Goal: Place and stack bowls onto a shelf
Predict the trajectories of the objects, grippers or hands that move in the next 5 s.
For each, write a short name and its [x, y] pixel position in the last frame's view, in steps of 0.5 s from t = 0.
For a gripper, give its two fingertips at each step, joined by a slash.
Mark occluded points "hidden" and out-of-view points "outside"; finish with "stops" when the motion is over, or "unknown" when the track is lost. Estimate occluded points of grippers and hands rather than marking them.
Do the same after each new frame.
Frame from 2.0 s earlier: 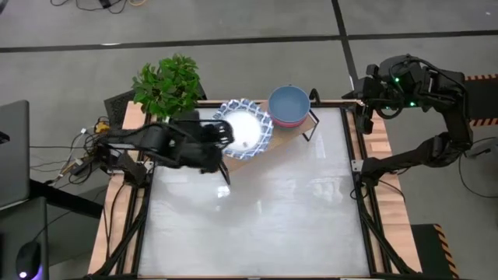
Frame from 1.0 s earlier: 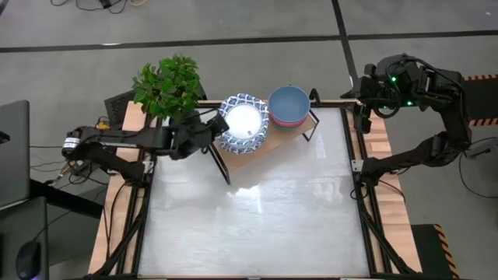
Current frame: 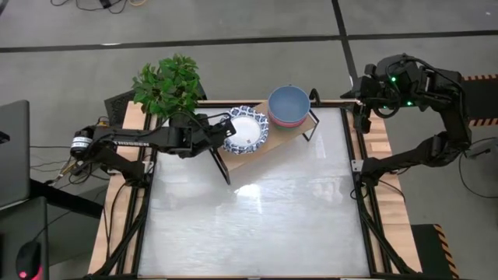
robot's left gripper: [225, 128]/[227, 127] [222, 129]/[231, 127] [219, 128]/[231, 126] [218, 134]/[231, 133] [212, 138]/[223, 138] [208, 133]/[217, 138] [206, 143]/[208, 159] [193, 152]/[191, 166] [183, 159]/[176, 171] [192, 178]/[185, 189] [192, 177]/[185, 190]
robot's right gripper: [338, 106]/[340, 98] [338, 106]/[340, 98] [338, 106]/[340, 98] [338, 106]/[340, 98] [336, 103]/[338, 95] [331, 110]/[332, 101] [338, 120]/[337, 113] [342, 132]/[341, 126] [332, 137]/[330, 132] [337, 151]/[334, 145] [319, 166]/[316, 162]

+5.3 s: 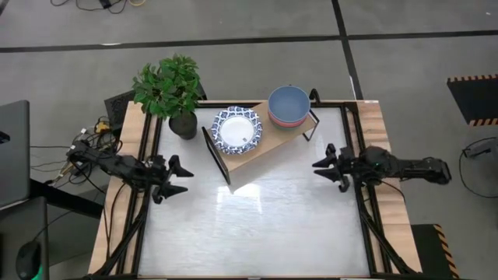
robot's right gripper: [314, 171]/[312, 165] [311, 160]/[311, 154] stops

